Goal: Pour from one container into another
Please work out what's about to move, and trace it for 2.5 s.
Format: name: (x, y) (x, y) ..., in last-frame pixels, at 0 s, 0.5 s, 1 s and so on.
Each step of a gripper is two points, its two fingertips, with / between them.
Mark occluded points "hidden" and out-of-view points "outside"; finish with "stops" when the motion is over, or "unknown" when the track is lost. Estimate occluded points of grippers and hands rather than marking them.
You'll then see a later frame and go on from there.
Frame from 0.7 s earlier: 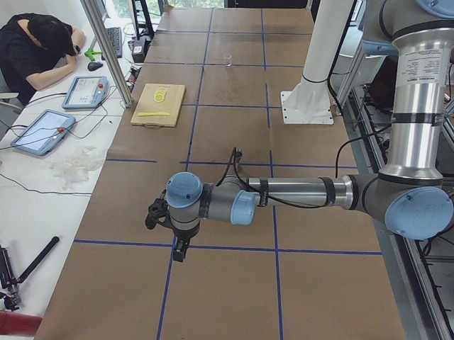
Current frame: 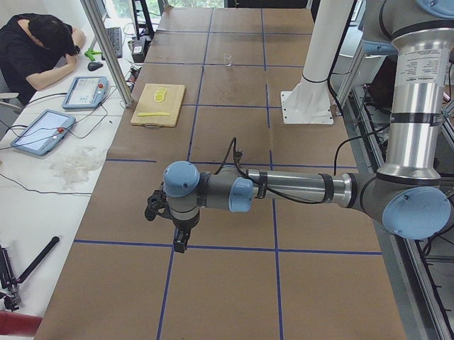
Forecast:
robot's left gripper: (184, 248)/(192, 223) (189, 251)/(198, 226) (197, 254)/(206, 229) stops

